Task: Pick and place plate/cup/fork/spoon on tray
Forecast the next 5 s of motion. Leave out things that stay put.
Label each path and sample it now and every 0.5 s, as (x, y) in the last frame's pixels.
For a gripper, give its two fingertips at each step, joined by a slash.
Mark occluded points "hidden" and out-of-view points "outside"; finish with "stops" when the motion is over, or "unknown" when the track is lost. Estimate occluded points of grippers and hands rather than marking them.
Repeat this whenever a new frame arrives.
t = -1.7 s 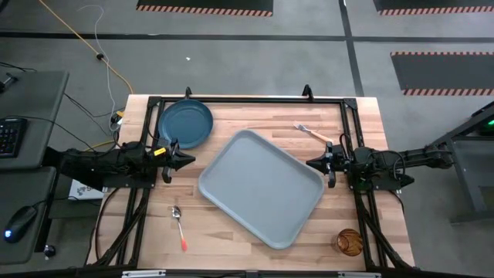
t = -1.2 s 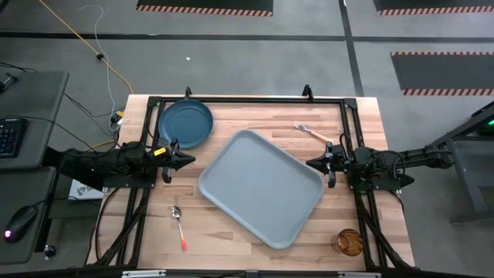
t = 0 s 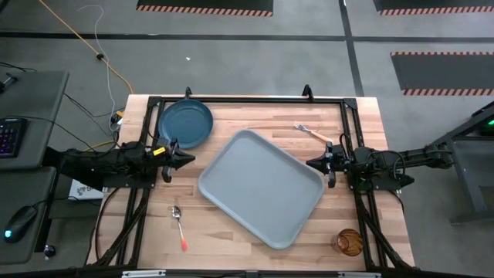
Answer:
fork with peach handle: (314, 134) (314, 134) (314, 134) (314, 134) (314, 134) (314, 134) (314, 134) (315, 133) (312, 128) (285, 125) (264, 128)
robot's left gripper: (195, 158)/(195, 158) (178, 131)/(178, 131) (190, 120)/(191, 121) (193, 109)/(198, 111) (196, 112)/(200, 114) (199, 115)/(203, 118) (199, 116)/(203, 118) (199, 116)/(203, 118) (200, 114)/(204, 117) (235, 113)/(239, 118) (250, 118)/(256, 126)
robot's right gripper: (306, 163)/(306, 163) (306, 163)/(306, 163) (306, 163)/(306, 163) (309, 152)/(309, 152) (324, 108)/(324, 108) (317, 127)/(325, 125) (316, 137)/(324, 133) (315, 140)/(321, 137) (316, 131)/(316, 130) (282, 133)/(283, 132) (263, 134)/(264, 134)

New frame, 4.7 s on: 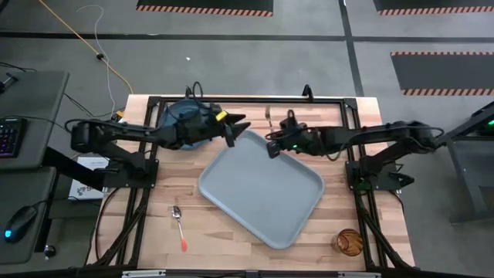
fork with peach handle: (271, 129) (259, 127) (255, 131) (253, 132) (248, 132) (236, 146) (248, 164) (250, 167) (250, 167) (266, 166) (285, 188)
robot's left gripper: (247, 117)/(251, 124) (246, 115)/(253, 123) (244, 115)/(251, 124) (244, 120)/(247, 124) (242, 118)/(242, 119) (227, 127)/(227, 127) (249, 147)/(249, 147) (249, 148)/(249, 148) (250, 148)/(250, 148) (241, 128)/(242, 133) (226, 110)/(227, 116)
robot's right gripper: (272, 135)/(272, 135) (263, 133)/(263, 133) (259, 138)/(259, 137) (259, 138)/(259, 137) (256, 144)/(260, 139) (261, 157)/(266, 147) (248, 153)/(251, 148) (249, 152)/(251, 148) (250, 150)/(250, 150) (261, 150)/(261, 150) (292, 175)/(292, 175)

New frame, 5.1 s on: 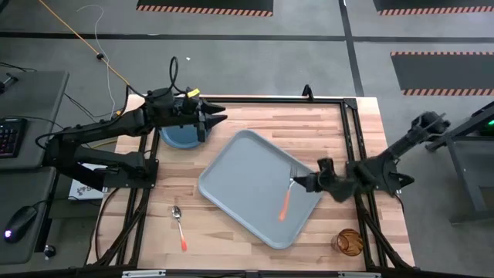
fork with peach handle: (289, 194) (291, 205) (295, 209) (298, 208) stops
robot's right gripper: (293, 178)/(293, 178) (297, 192)/(297, 192) (300, 193)/(300, 193) (301, 192)/(302, 193) (302, 194)/(307, 195) (301, 215)/(303, 215) (295, 225)/(295, 225) (295, 227)/(295, 227) (294, 227)/(294, 227) (291, 223)/(291, 223) (295, 218)/(295, 218)

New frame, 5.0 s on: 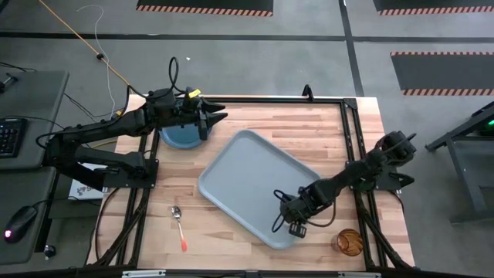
spoon with red-tipped handle: (180, 227) (180, 227) (180, 227) (180, 227) (180, 227) (180, 227) (180, 227) (180, 227) (180, 227) (180, 226) (177, 241)
robot's left gripper: (225, 107)/(227, 113) (225, 107)/(227, 113) (225, 107)/(227, 113) (225, 107)/(227, 113) (225, 115)/(227, 123) (197, 153)/(199, 164) (177, 189)/(180, 200) (175, 201)/(176, 212) (175, 205)/(176, 215) (174, 206)/(175, 210) (172, 221)/(172, 221)
robot's right gripper: (294, 218)/(294, 218) (297, 206)/(297, 206) (298, 206)/(298, 206) (300, 200)/(300, 200) (313, 180)/(313, 180) (310, 175)/(310, 175) (310, 172)/(310, 172) (310, 169)/(310, 169) (310, 168)/(310, 168) (310, 167)/(310, 167) (306, 167)/(306, 167)

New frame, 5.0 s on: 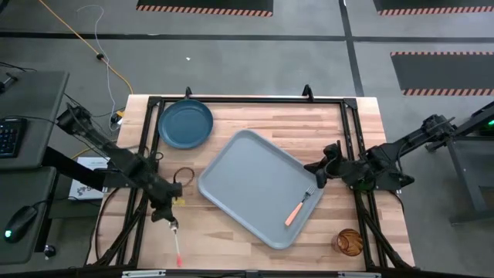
spoon with red-tipped handle: (177, 242) (224, 195) (257, 171) (259, 170) (260, 169) (261, 168) (288, 189) (283, 192) (280, 195) stops
robot's left gripper: (173, 221)/(173, 221) (214, 176)/(215, 176) (247, 153)/(247, 153) (250, 152)/(250, 152) (250, 152)/(250, 152) (250, 151)/(250, 152) (235, 114)/(237, 120) (235, 107)/(238, 113) (236, 114)/(238, 119) (265, 154)/(267, 157) (282, 179)/(282, 180)
robot's right gripper: (304, 167)/(304, 167) (285, 166)/(285, 163) (264, 173)/(267, 168) (256, 172)/(259, 168) (256, 173)/(258, 169) (259, 170)/(260, 170) (286, 192)/(286, 192) (282, 191)/(282, 191) (279, 194)/(279, 194) (280, 197)/(280, 197) (279, 199)/(279, 199)

